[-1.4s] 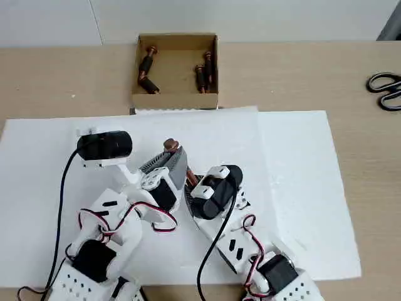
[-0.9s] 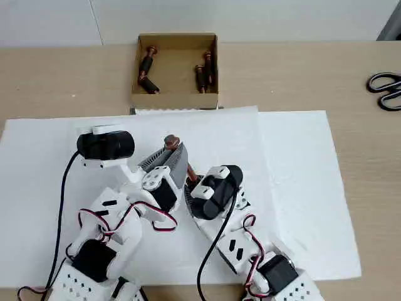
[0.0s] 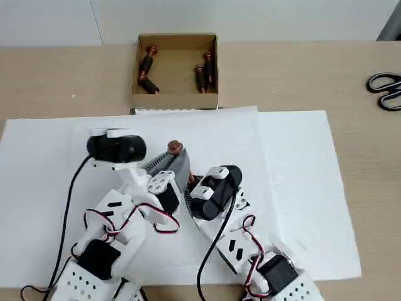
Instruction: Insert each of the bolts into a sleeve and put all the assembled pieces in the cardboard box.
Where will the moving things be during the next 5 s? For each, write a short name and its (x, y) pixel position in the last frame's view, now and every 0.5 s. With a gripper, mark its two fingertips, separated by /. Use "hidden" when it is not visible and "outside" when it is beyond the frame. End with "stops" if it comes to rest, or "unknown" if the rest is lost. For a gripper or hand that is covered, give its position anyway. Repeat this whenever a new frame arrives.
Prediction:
copper bolt: (184, 166) (188, 174) (193, 181) (197, 189) (215, 178) (232, 168) hidden hidden hidden hidden hidden
black sleeve: (195, 189) (196, 189) (196, 189) (196, 189) (214, 179) (232, 169) hidden hidden hidden hidden hidden
left gripper: (172, 152)/(185, 149) (175, 160)/(188, 166) (178, 168)/(192, 182) (181, 176)/(195, 198) (151, 172)/(162, 183) (122, 169)/(128, 168) (121, 164)/(128, 163) (121, 160)/(127, 158) (121, 156)/(127, 155) stops
right gripper: (186, 184)/(199, 177) (186, 184)/(199, 177) (186, 184)/(200, 177) (186, 184)/(200, 177) (204, 175)/(218, 169) (221, 166)/(236, 162) (214, 126)/(228, 122) (206, 87)/(220, 83) (189, 63)/(202, 60) (179, 69)/(194, 62) (181, 70)/(199, 59)

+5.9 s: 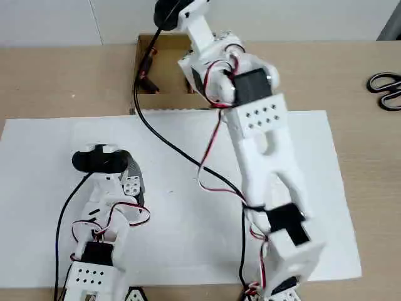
right gripper: (195, 63)/(215, 51) (242, 86)/(264, 77) (258, 112)/(279, 108) (268, 166)/(282, 164) (260, 189)/(269, 186) (256, 191)/(264, 189) stops

